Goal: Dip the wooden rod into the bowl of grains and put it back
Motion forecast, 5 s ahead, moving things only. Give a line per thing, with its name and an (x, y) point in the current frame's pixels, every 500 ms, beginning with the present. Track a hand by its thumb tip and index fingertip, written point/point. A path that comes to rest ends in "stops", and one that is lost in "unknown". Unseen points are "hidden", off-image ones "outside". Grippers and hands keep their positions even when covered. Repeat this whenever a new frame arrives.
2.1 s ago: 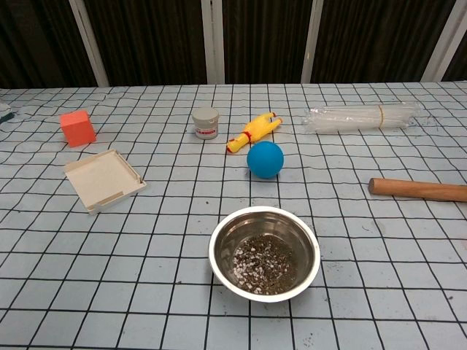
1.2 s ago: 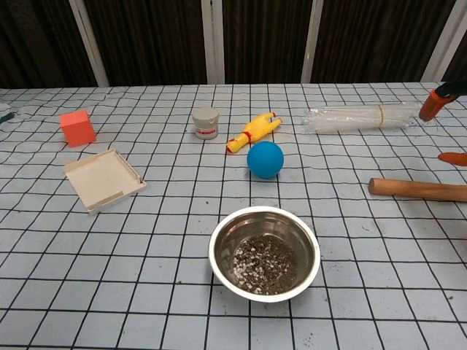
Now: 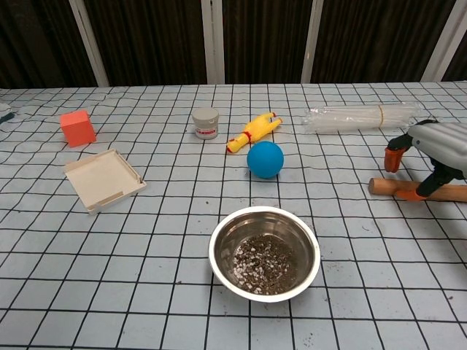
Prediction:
wooden rod: (419, 190) (419, 190) (419, 190) (419, 191) (420, 192) (420, 192) (419, 176) (408, 144) (374, 116) (334, 110) (308, 113)
right robot hand: (396, 193)/(390, 170) (397, 198)/(392, 177) (397, 198)/(393, 179) (398, 198)/(394, 181) (398, 200)/(395, 182) (397, 197)/(395, 180) (392, 176)/(390, 154) (382, 126)/(383, 94) (358, 76)/(362, 37) (326, 56)/(335, 20) (304, 49)/(321, 19)

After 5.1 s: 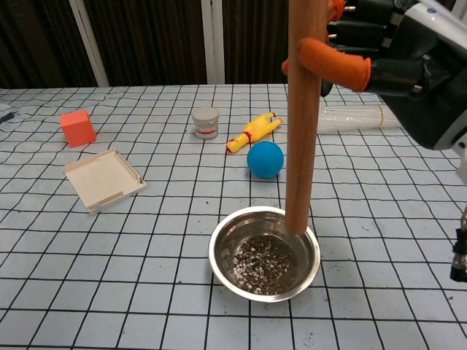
wooden rod: (303, 113) (279, 153) (268, 174) (262, 173) (258, 164) (260, 170) (263, 156) (303, 108) (384, 98) (442, 138) (418, 189)
right robot hand: (300, 48)/(318, 18) (271, 110)/(288, 78) (257, 136)/(272, 104) (249, 136)/(264, 104) (243, 126)/(259, 92) (245, 135)/(262, 103) (249, 122)/(267, 89) (289, 68)/(306, 35) (373, 68)/(382, 42) (438, 151)/(437, 124) (418, 187)/(389, 163)

